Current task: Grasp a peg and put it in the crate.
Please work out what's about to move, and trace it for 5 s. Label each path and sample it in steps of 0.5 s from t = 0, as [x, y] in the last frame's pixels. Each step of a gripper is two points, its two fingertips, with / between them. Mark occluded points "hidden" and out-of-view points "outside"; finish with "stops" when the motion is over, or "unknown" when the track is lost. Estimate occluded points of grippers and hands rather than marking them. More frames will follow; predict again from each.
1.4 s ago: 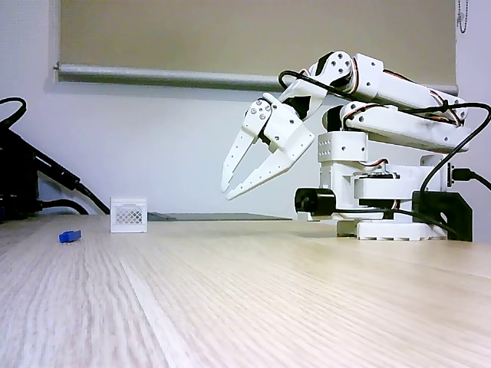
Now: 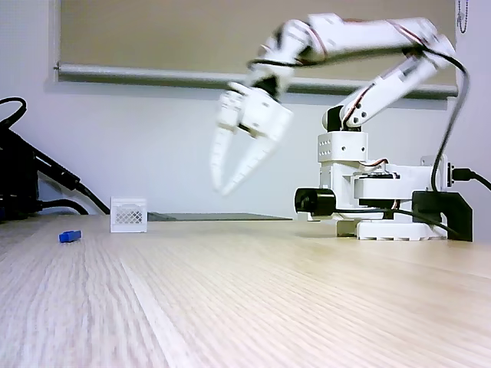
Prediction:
blue peg: [70, 236] [70, 236] [70, 236] [70, 236] [69, 236] [69, 235] [95, 208] [121, 180] [129, 172] [128, 190] [129, 206]
white robot gripper: [217, 190]/[223, 195] [163, 206]/[177, 210] [109, 221]/[130, 224] [55, 237]/[84, 239] [62, 237]/[84, 239] [68, 236]/[84, 239] [92, 205]/[102, 208] [115, 175]/[121, 176] [123, 167]/[128, 167] [117, 171]/[125, 167] [124, 167]/[133, 162]

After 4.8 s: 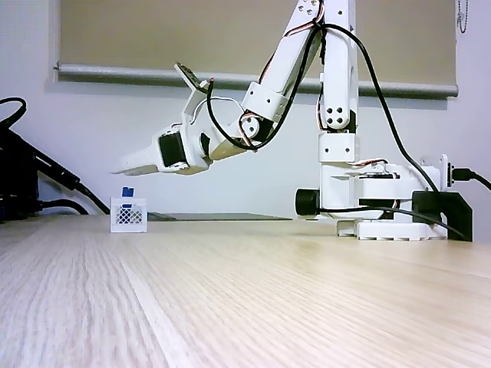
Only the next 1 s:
white robot gripper: [112, 173]/[123, 166] [141, 158]/[148, 158] [170, 144]/[173, 150]

